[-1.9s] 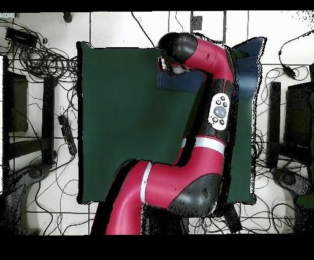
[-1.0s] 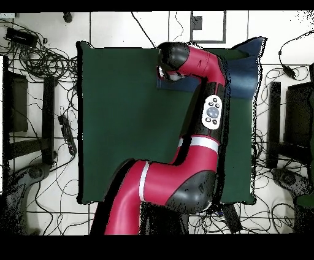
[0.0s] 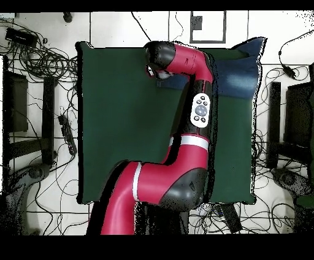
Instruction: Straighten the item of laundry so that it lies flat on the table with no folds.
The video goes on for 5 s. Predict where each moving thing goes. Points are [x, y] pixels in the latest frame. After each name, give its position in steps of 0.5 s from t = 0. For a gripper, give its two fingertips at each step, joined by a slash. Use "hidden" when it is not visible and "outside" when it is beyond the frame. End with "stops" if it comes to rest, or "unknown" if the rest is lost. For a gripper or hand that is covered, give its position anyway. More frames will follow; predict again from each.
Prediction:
blue denim jeans: [220, 77] [220, 77] [220, 77] [220, 77] [220, 77] [220, 77] [219, 77] [219, 78] [219, 81] [218, 83] [216, 86]
gripper: [155, 73]/[164, 71] [156, 72]/[165, 69] [161, 76]/[165, 75] [164, 79]/[164, 79] [164, 79]/[164, 79] [163, 79]/[163, 79] [162, 80]/[162, 80] [161, 82]/[161, 82] [160, 88]/[160, 88] [158, 96]/[158, 96] [153, 103]/[153, 103]

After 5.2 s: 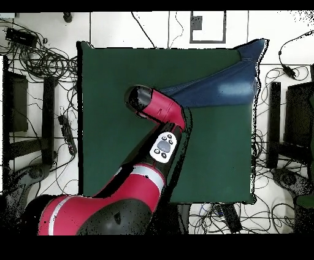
blue denim jeans: [216, 87] [215, 88] [213, 88] [211, 89] [210, 91] [208, 92] [202, 94] [192, 96] [185, 98] [182, 98] [182, 98]
gripper: [152, 104]/[152, 104] [147, 105]/[147, 105] [142, 105]/[142, 105] [135, 107]/[135, 107] [128, 110]/[128, 110] [122, 114]/[122, 114] [114, 119]/[114, 119] [100, 123]/[100, 123] [92, 125]/[92, 125] [90, 129]/[90, 129] [92, 130]/[92, 130]

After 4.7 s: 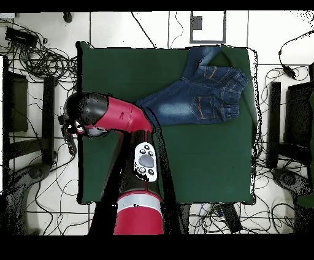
gripper: [90, 129]/[90, 129] [93, 131]/[93, 131] [89, 132]/[97, 130] [84, 134]/[94, 131] [105, 128]/[115, 125] [160, 117]/[171, 115] [221, 98]/[233, 97] [279, 82]/[292, 83] [284, 83]/[297, 84] [283, 78]/[296, 79] [278, 73]/[291, 74]

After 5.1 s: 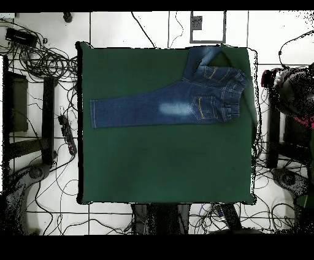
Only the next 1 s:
gripper: [278, 73]/[291, 74] [275, 72]/[287, 73] [268, 77]/[278, 79]

